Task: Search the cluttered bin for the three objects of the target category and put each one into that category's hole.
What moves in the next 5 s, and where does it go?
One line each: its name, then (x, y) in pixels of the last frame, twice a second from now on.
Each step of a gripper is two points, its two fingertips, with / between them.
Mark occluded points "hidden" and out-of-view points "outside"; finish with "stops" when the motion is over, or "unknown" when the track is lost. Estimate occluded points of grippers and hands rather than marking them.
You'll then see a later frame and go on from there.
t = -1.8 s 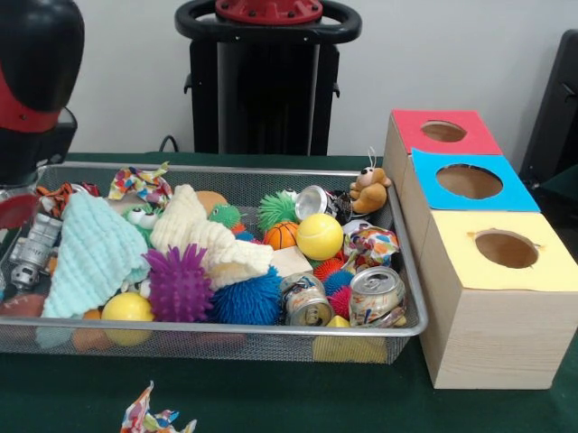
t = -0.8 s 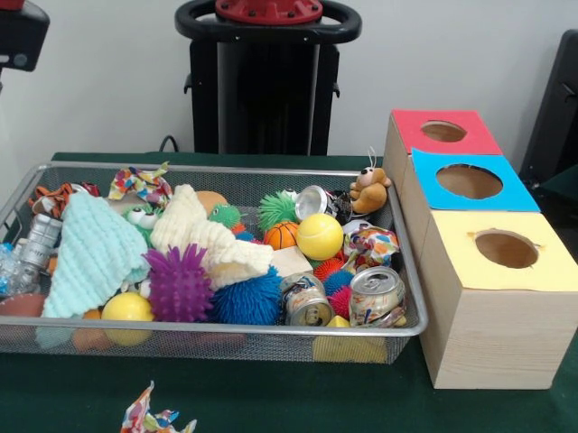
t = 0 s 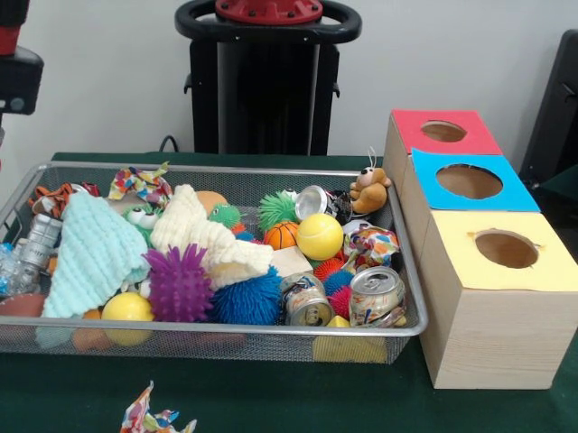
gripper: outside outside outside (11, 297)/outside (34, 300)/(21, 282) (71, 276)/(56, 258) (59, 263)/(44, 244) (26, 259)/(12, 239) outside (11, 285)/outside (26, 277)/(13, 256)

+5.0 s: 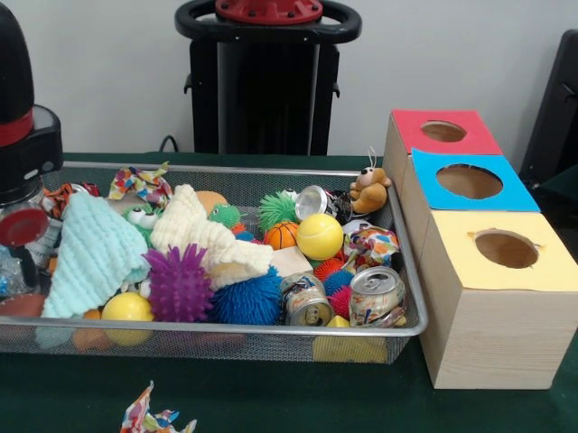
crushed clear plastic bottle: (10, 272) (10, 271) (9, 274) (7, 277) (4, 285) (3, 292) (3, 294) (3, 291) (3, 286) stops
gripper: (26, 278)/(12, 257) (24, 271)/(10, 250) (31, 277)/(18, 256) (23, 282)/(10, 261) (11, 279)/(9, 275) (11, 308)/(11, 308) (13, 308)/(13, 308) (7, 306)/(7, 306) (4, 269)/(4, 269) outside outside

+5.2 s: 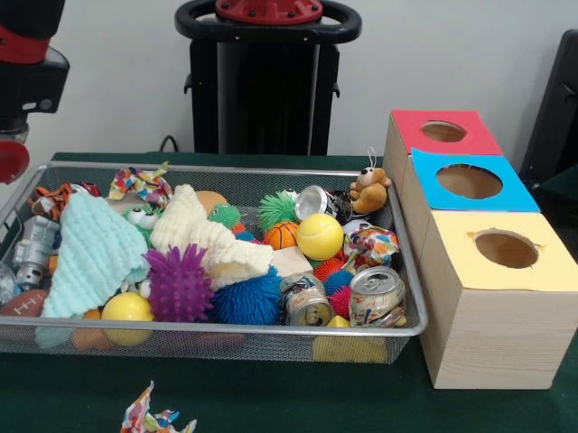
gripper: outside outside outside outside (19, 264)/(9, 246) (39, 275)/(28, 257) (68, 292)/(57, 274) (41, 302)/(30, 283) outside outside outside

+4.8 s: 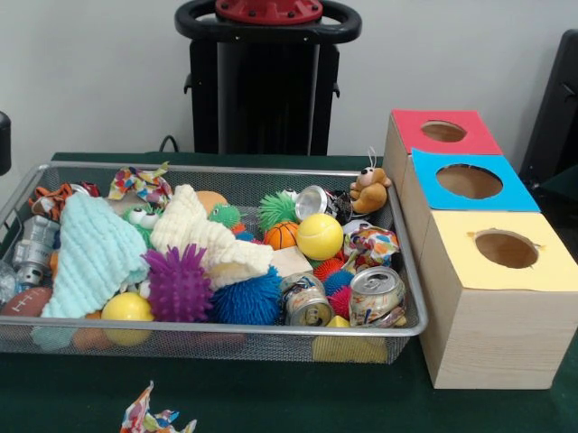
gripper: outside outside outside outside (19, 297)/(10, 278) (59, 289)/(48, 271) (64, 290)/(52, 272) (44, 296)/(33, 276) (12, 310)/(3, 289) (0, 301)/(0, 301) outside

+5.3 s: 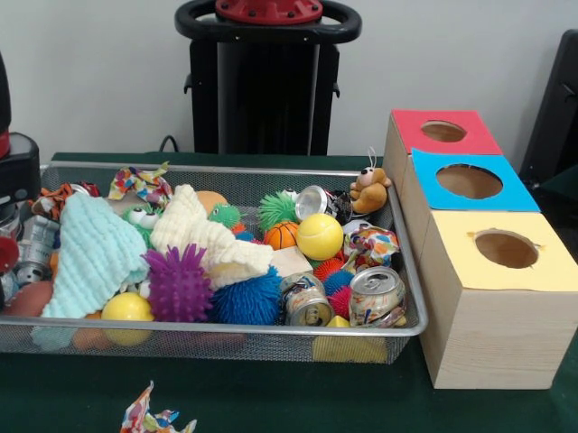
crushed clear plastic bottle: (3, 284) (3, 285) (4, 285) (5, 282) (5, 279) (5, 278) (5, 280) (5, 280) (6, 276) (13, 261) (23, 236)
silver toy robot: (34, 251) (35, 250) (37, 248) (38, 246) (39, 245) (40, 245) (41, 244) (41, 244) (41, 242) (44, 237) (47, 230)
orange striped tiger toy: (56, 200) (56, 200) (56, 199) (56, 197) (56, 197) (56, 196) (57, 195) (57, 195) (57, 191) (58, 183) (57, 178)
crushed red soda can: (83, 198) (83, 198) (83, 198) (83, 198) (83, 198) (84, 198) (85, 196) (85, 195) (85, 192) (87, 184) (93, 180)
gripper: outside outside (1, 303)/(1, 303) (1, 294)/(1, 294) outside outside outside (0, 283)/(0, 283) (0, 278)/(0, 278) (9, 259)/(9, 259) (40, 224)/(26, 199)

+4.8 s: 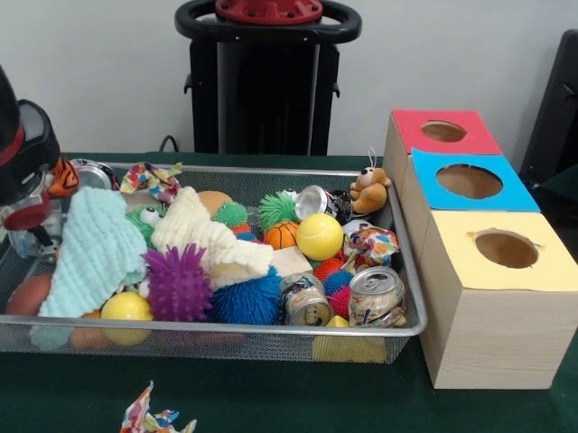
crushed clear plastic bottle: (25, 238) (19, 232) stops
gripper: (40, 231)/(27, 207) (32, 214)/(19, 190) (32, 214)/(19, 190) (32, 215)/(19, 190) (31, 215)/(18, 190) (31, 215)/(18, 191) (31, 215)/(18, 191) (31, 215)/(18, 191) (31, 215)/(18, 191) (30, 216)/(17, 192) (25, 218)/(12, 194)

